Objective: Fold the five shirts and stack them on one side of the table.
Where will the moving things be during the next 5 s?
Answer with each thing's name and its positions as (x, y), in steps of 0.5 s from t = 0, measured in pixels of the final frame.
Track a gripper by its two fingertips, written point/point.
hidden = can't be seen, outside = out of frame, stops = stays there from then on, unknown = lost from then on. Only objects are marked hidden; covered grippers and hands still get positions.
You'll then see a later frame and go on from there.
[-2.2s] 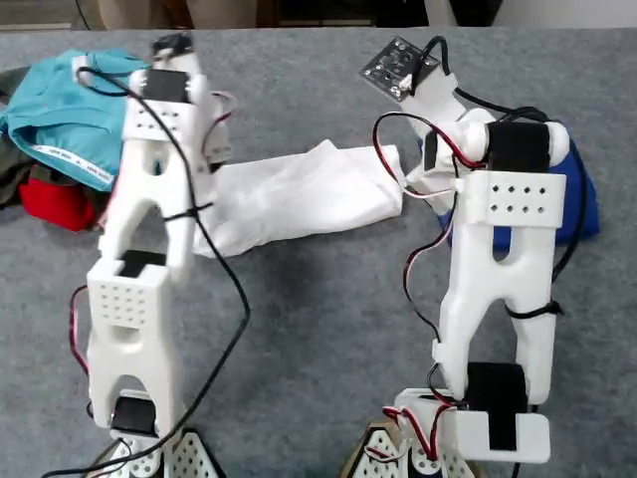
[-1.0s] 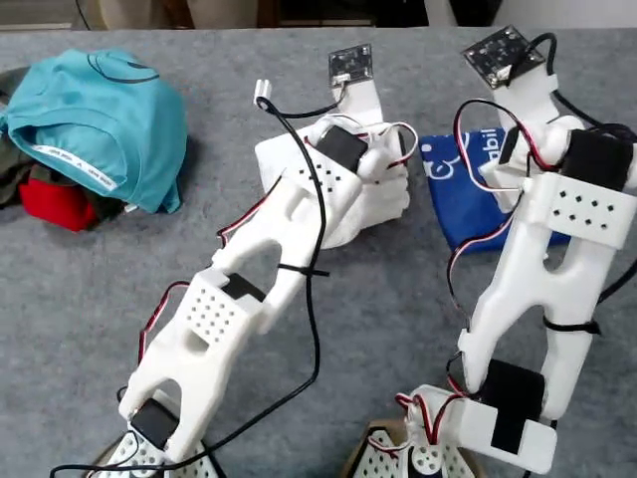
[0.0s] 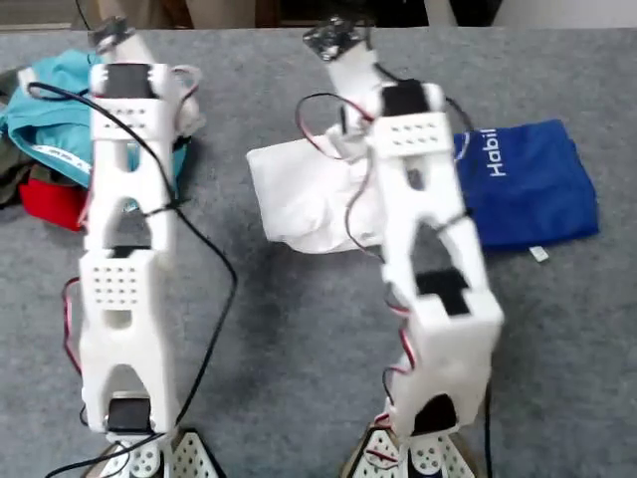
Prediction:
white shirt: (331, 194) (331, 194) (331, 194) (331, 194) (331, 194) (331, 194) (331, 194) (332, 190) (337, 182) stops
left gripper: (163, 156)/(180, 152) (172, 186)/(184, 184) (176, 197)/(186, 197) (177, 198)/(187, 198) (178, 199)/(188, 199) (190, 187)/(201, 187) (251, 176)/(262, 174) (255, 183)/(263, 182) stops
right gripper: (365, 173)/(376, 169) (377, 189)/(387, 185) (401, 204)/(411, 200) (377, 204)/(387, 200) (376, 212)/(386, 208) (400, 208)/(411, 204) (397, 180)/(411, 175) (380, 171)/(396, 166) (396, 150)/(404, 148) (372, 182)/(383, 178) (403, 205)/(413, 202)

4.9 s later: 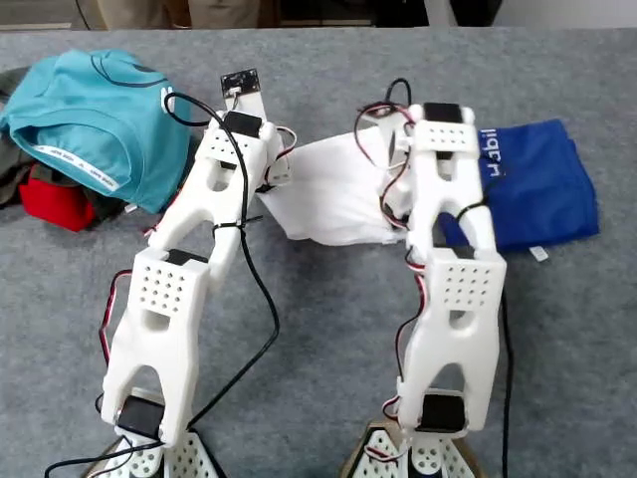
white shirt: (339, 186) (339, 186) (339, 186) (339, 186) (339, 186) (336, 181) (331, 175) (331, 175) stops
left gripper: (260, 183)/(268, 182) (260, 183)/(268, 182) (257, 184)/(265, 183) (257, 184)/(265, 183) (252, 186)/(260, 185) (251, 187)/(259, 186) (251, 187)/(259, 186) (251, 187)/(259, 186) (251, 187)/(259, 186) (251, 187)/(259, 186) (244, 183)/(252, 182)
right gripper: (397, 213)/(407, 210) (427, 173)/(439, 171) (410, 201)/(422, 200) (400, 211)/(413, 211) (472, 258)/(486, 258) (531, 298)/(544, 301) (580, 334)/(592, 341) (525, 293)/(539, 298) (444, 231)/(460, 234) (362, 170)/(381, 170) (350, 154)/(372, 153)

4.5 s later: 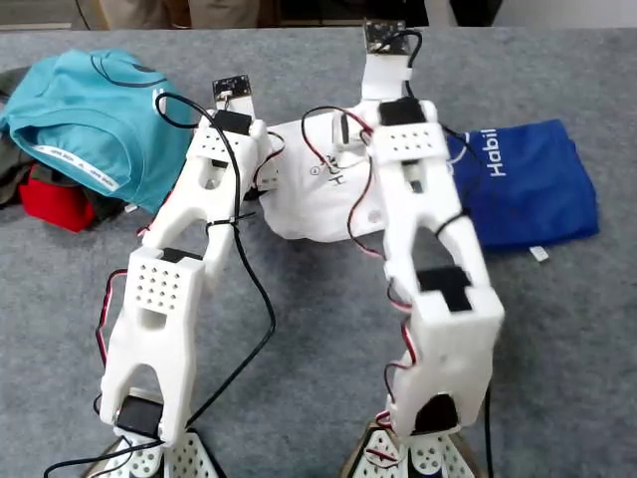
left gripper: (251, 187)/(259, 186) (244, 183)/(252, 182) (240, 181)/(248, 180) (236, 179)/(245, 178) (228, 173)/(236, 173) (167, 157)/(176, 156) (79, 147)/(88, 143) (79, 147)/(88, 143) (84, 147)/(93, 143) stops
right gripper: (362, 170)/(381, 170) (350, 154)/(372, 153) (344, 142)/(366, 141) (350, 141)/(370, 140) (363, 149)/(381, 148) (346, 151)/(364, 148) (264, 180)/(282, 174) (274, 172)/(285, 168) (298, 157)/(306, 155) (294, 156)/(304, 153) (282, 158)/(295, 155)

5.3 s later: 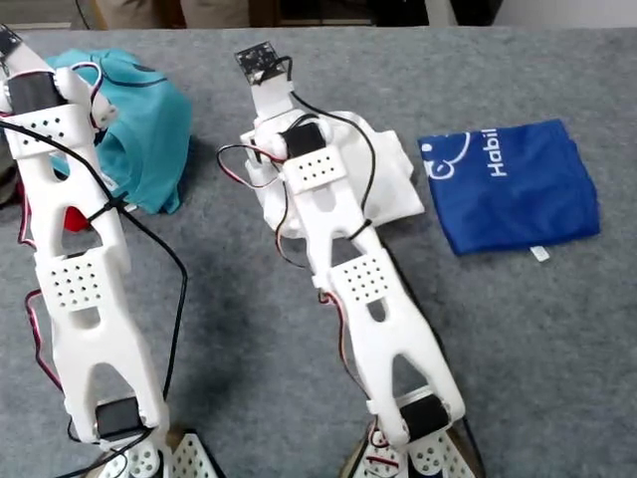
left gripper: (85, 146)/(94, 142) (85, 146)/(94, 142) (85, 146)/(94, 142) (85, 146)/(94, 142) (85, 146)/(94, 142) (85, 146)/(94, 142) (107, 142)/(116, 139) (211, 134)/(220, 131) (272, 171)/(281, 169) (288, 201)/(297, 201) (299, 226)/(308, 227)
right gripper: (276, 159)/(290, 155) (298, 148)/(308, 145) (335, 136)/(341, 135) (387, 124)/(393, 124) (392, 128)/(398, 128) (390, 164)/(397, 164) (394, 167)/(407, 167) (390, 192)/(408, 193) (408, 190)/(425, 191) (399, 171)/(418, 172) (394, 151)/(415, 152)

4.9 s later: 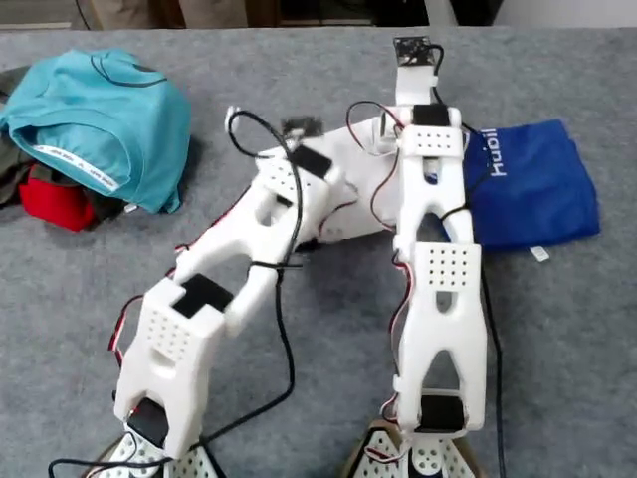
left gripper: (301, 225)/(310, 226) (295, 230)/(304, 231) (291, 200)/(302, 199) (254, 176)/(263, 173) (249, 181)/(258, 179) (244, 186)/(254, 184) (252, 194)/(262, 192) (268, 203)/(278, 201) (285, 212)/(295, 210) (292, 225)/(302, 225) (293, 242)/(303, 242)
right gripper: (391, 156)/(412, 157) (403, 128)/(426, 129) (409, 135)/(432, 136) (408, 194)/(428, 195) (403, 190)/(425, 191) (398, 186)/(421, 187) stops

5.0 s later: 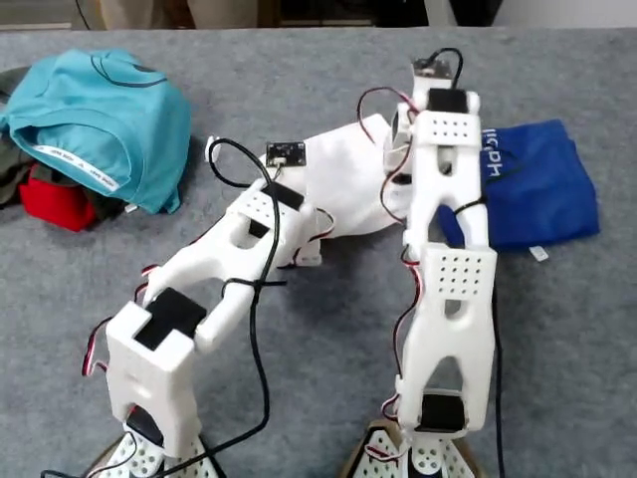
white shirt: (340, 180) (340, 180) (340, 180) (339, 179) (336, 178) (337, 175) (340, 165) (455, 161) (502, 179) (507, 190) (510, 199)
left gripper: (293, 242)/(303, 242) (263, 228)/(272, 227) (233, 215)/(242, 211) (209, 204)/(218, 199) (209, 204)/(218, 199) (209, 204)/(218, 199) (209, 204)/(218, 199) (209, 204)/(218, 199) (209, 204)/(218, 199) (199, 198)/(208, 193) (174, 182)/(184, 178)
right gripper: (396, 185)/(419, 186) (389, 186)/(412, 187) (381, 186)/(404, 188) (375, 186)/(397, 188) (375, 183)/(389, 185) (382, 178)/(388, 179) (391, 159)/(397, 160) (499, 149)/(505, 152) (547, 174)/(553, 177) (557, 178)/(565, 182) (565, 175)/(579, 182)

